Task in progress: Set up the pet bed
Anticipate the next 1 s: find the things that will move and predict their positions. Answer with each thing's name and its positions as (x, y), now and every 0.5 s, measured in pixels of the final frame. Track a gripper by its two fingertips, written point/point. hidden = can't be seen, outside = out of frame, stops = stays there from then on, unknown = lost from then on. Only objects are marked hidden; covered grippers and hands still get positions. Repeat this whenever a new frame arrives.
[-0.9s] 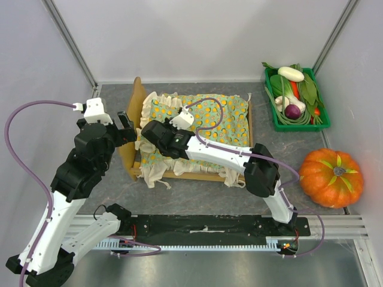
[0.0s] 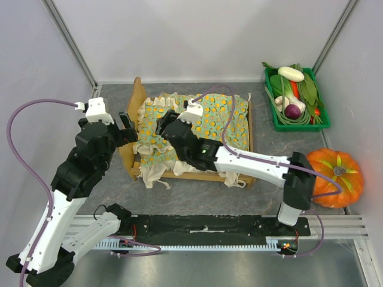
robot's left gripper: (108, 127)/(133, 122) (109, 127)/(134, 123) (117, 124)/(141, 121)
robot's right gripper: (159, 118)/(171, 122) (151, 109)/(158, 109) (162, 94)/(176, 92)

